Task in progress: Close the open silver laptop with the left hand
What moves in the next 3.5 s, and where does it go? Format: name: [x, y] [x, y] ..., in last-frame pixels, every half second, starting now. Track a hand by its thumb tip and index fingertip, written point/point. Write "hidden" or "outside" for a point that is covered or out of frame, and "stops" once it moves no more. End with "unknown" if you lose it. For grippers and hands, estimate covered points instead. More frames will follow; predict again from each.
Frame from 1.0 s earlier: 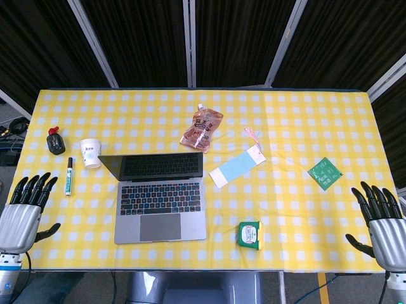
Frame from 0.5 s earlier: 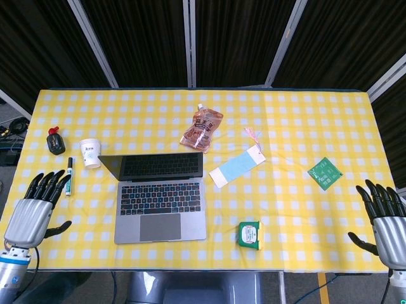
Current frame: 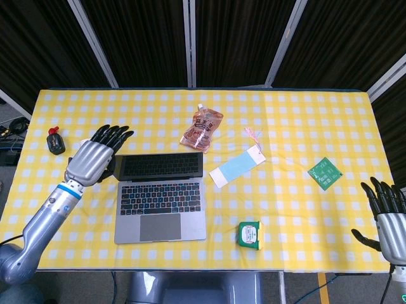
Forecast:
silver laptop: [159, 197] [159, 197] [159, 201] [159, 208] [159, 212] stops
left robot hand: [114, 158]/[133, 132] [140, 154]/[159, 139] [141, 167]/[160, 157] [139, 187]/[160, 180] [143, 210]/[163, 206] [150, 224]/[169, 222] [141, 221]/[158, 211] [108, 205]/[112, 165]
right robot hand: [353, 231]/[362, 184] [358, 227]/[371, 180] [359, 227]/[372, 180] [359, 228]/[372, 181] stops

